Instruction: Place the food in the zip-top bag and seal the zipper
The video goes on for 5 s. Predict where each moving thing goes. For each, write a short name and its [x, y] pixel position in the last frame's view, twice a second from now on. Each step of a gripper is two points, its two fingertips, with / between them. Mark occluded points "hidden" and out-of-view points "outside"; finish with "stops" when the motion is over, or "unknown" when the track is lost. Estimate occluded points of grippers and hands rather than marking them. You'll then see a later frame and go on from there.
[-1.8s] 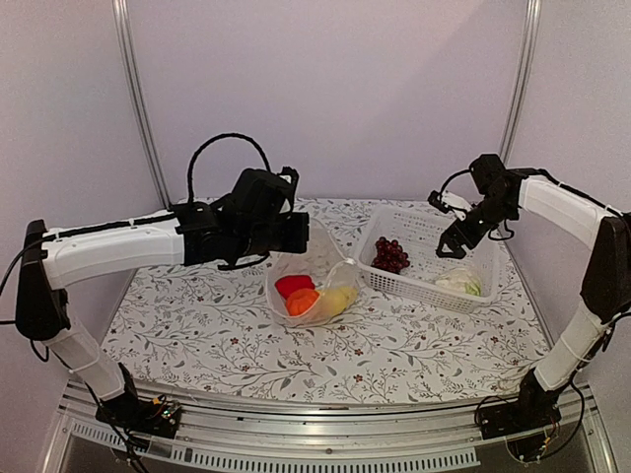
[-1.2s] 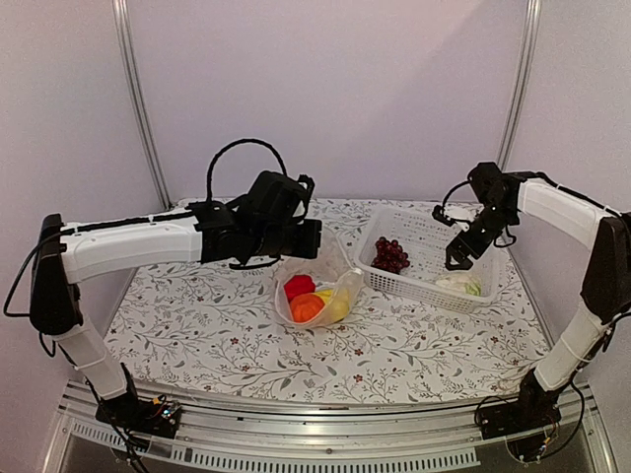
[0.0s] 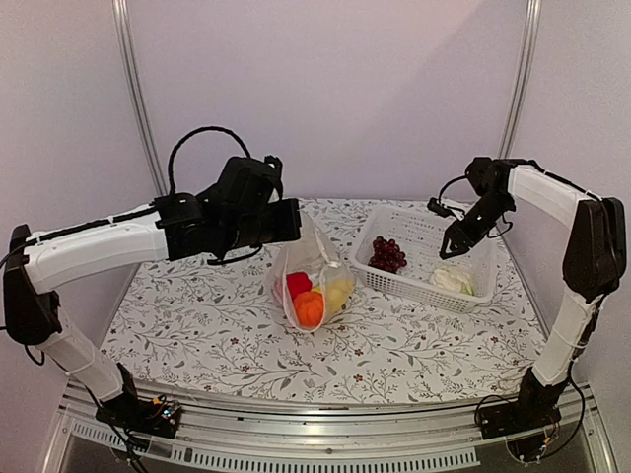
clear zip-top bag: [312, 278] [314, 289] [314, 289] [313, 289] [312, 288] [311, 287] [311, 287] [311, 288] [299, 288] [296, 286] [293, 286]
white toy cauliflower: [453, 281] [452, 281] [449, 269] [449, 250] [427, 219] [381, 242] [349, 264] [331, 264] [303, 281] [290, 284] [287, 283]
orange toy pumpkin: [309, 308] [324, 306] [324, 306] [324, 306] [324, 306] [322, 305] [323, 305] [323, 306] [313, 312] [311, 308] [308, 306]
red toy pepper: [298, 286] [273, 300] [273, 301] [273, 301] [273, 300] [272, 300] [272, 300] [272, 299] [263, 292] [261, 297] [260, 297]
yellow toy fruit: [336, 294] [307, 293] [307, 293] [307, 293] [306, 292] [306, 292] [305, 292] [304, 293] [291, 297] [299, 294] [299, 294]
robot's left gripper: [299, 219]/[299, 219] [317, 249]/[317, 249] [317, 246]/[317, 246] [317, 246]/[317, 246] [314, 244]/[314, 244] [311, 242]/[311, 242] [314, 242]/[314, 242] [317, 237]/[317, 237] [315, 243]/[315, 243] [295, 243]/[295, 243] [295, 245]/[295, 245]
robot's right gripper: [442, 257]/[452, 250] [452, 287]/[462, 275] [445, 284]/[460, 268] [456, 252]/[459, 249] [444, 204]/[446, 202] [397, 241]/[397, 239] [362, 263]/[362, 262] [344, 255]/[344, 255] [316, 267]/[323, 267] [345, 296]/[340, 270] [344, 340]/[331, 306]

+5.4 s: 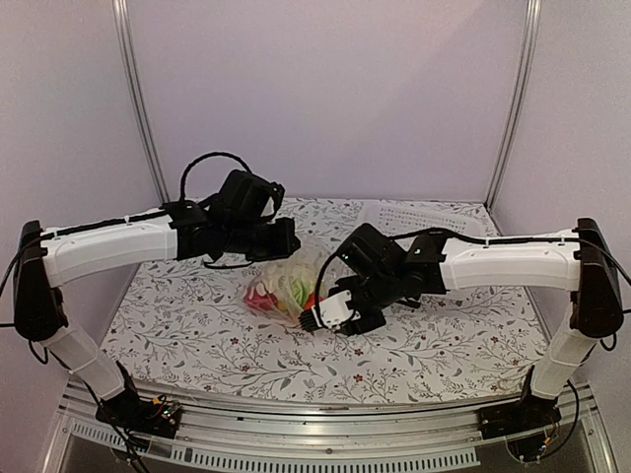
bunch of dark red grapes: hidden hidden hidden [382, 251] [382, 251] [382, 252] [384, 249] [391, 205] [365, 187] [327, 188] [299, 222]
orange toy pumpkin: [308, 306] [298, 305] [295, 306] stops
red toy pepper: [260, 297] [266, 319] stops
yellow toy fruit: [299, 294] [313, 300] stops
robot's left gripper: [298, 245]/[298, 245] [273, 244]/[288, 243] [263, 254]/[263, 254] [265, 251]/[265, 251] [266, 252]/[266, 252] [266, 253]/[266, 253] [268, 253]/[268, 253] [271, 252]/[271, 252] [272, 251]/[272, 251] [274, 248]/[274, 248] [269, 244]/[269, 244]
robot's right gripper: [338, 331]/[330, 309] [308, 278]/[307, 277] [310, 286]/[308, 277] [349, 237]/[347, 213] [382, 220]/[391, 212] [375, 238]/[388, 230] [382, 242]/[382, 242] [395, 186]/[395, 186] [368, 163]/[368, 163] [332, 151]/[332, 151] [293, 193]/[293, 192]

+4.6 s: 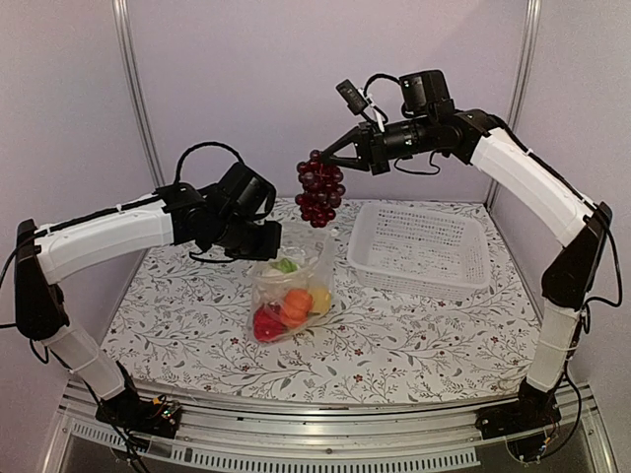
clear zip-top bag: [291, 280] [291, 280] [291, 281] [291, 282] [290, 282] [290, 281] [290, 282] [295, 284] [309, 284] [320, 285] [324, 288]
white toy cauliflower: [282, 274] [282, 275] [280, 277] [279, 277] [278, 275] [278, 274] [279, 275] [286, 276] [301, 274] [311, 276] [314, 277]
bunch of dark red grapes: [319, 188] [294, 230] [299, 264] [303, 277] [307, 274] [309, 273] [309, 274] [314, 276] [326, 280] [332, 285] [338, 286]
red toy pepper: [268, 323] [268, 323] [266, 322] [263, 320] [263, 320] [263, 320] [263, 320] [268, 320] [281, 317] [289, 315] hidden
yellow toy fruit: [315, 302] [315, 303] [315, 305] [311, 310] [311, 310] [311, 310] [311, 311] [315, 311] [329, 312] [340, 318] [346, 320]
robot's left gripper: [275, 249]/[275, 249] [267, 244]/[267, 244] [265, 243]/[265, 243] [264, 244]/[264, 244] [262, 243]/[262, 243] [262, 242]/[262, 242] [261, 236]/[270, 237] [312, 264]/[329, 287] [292, 270]/[302, 282] [283, 250]/[291, 258] [325, 214]/[345, 237]
robot's right gripper: [322, 160]/[322, 159] [289, 203]/[289, 202] [292, 243]/[292, 242] [309, 243]/[309, 230] [359, 255]/[357, 238] [338, 260]/[336, 244] [330, 256]/[330, 255] [336, 243]/[336, 243] [341, 246]/[341, 246] [354, 254]/[354, 254] [357, 251]/[356, 251]

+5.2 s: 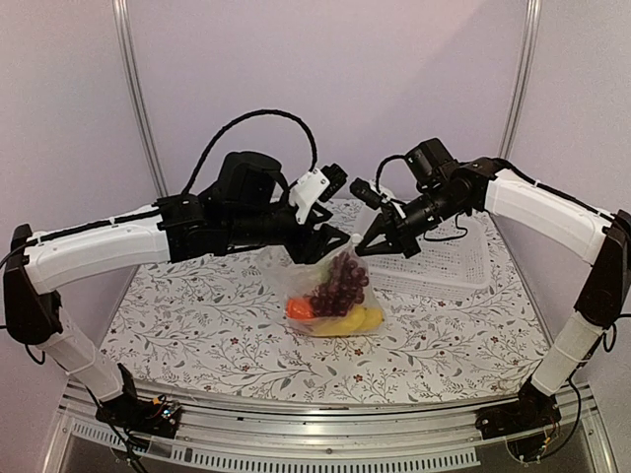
clear zip-top bag: [325, 290] [326, 291] [326, 292] [326, 292] [326, 290] [331, 291] [340, 294] [344, 292] [340, 280] [313, 257] [300, 285]
white toy cauliflower: [314, 278] [315, 279] [316, 280] [317, 281] [317, 281] [320, 281] [330, 279] [335, 277] [333, 266] [307, 247] [297, 269]
bunch of dark red grapes: [340, 286] [340, 288] [340, 290] [342, 290] [345, 289] [351, 287] [359, 286] [362, 285] [358, 272] [331, 251] [319, 295]
white plastic basket: [420, 250] [420, 250] [420, 250] [420, 250] [420, 250] [420, 250] [420, 250] [420, 250] [420, 250] [415, 244] [412, 240]
orange toy pumpkin: [301, 309] [300, 310] [300, 311] [303, 312] [306, 314] [313, 314] [321, 315] [325, 314] [321, 303] [294, 277] [281, 302]
red toy pepper: hidden hidden hidden hidden hidden [309, 324] [314, 330] [317, 331] [315, 323] [288, 292] [266, 285]
yellow toy fruit: [349, 320] [350, 322] [350, 324] [351, 323] [353, 319] [358, 318] [361, 319] [364, 319] [361, 310] [333, 283] [322, 274]
robot's left gripper: [331, 218]/[348, 239] [350, 226]/[359, 243] [353, 236]/[358, 247] [357, 244]/[358, 246] [356, 243]/[357, 245] [341, 246]/[342, 248] [315, 265]/[316, 268] [296, 278]/[297, 280] [291, 276]/[292, 277] [267, 220]/[268, 222] [277, 327]/[281, 335]
robot's right gripper: [357, 253]/[357, 253] [356, 256]/[356, 255] [357, 258]/[357, 258] [358, 261]/[357, 253] [357, 252]/[357, 251] [368, 243]/[368, 243] [379, 240]/[379, 239] [382, 237]/[382, 237] [383, 236]/[383, 235] [350, 191]/[351, 190] [349, 309]/[347, 302]

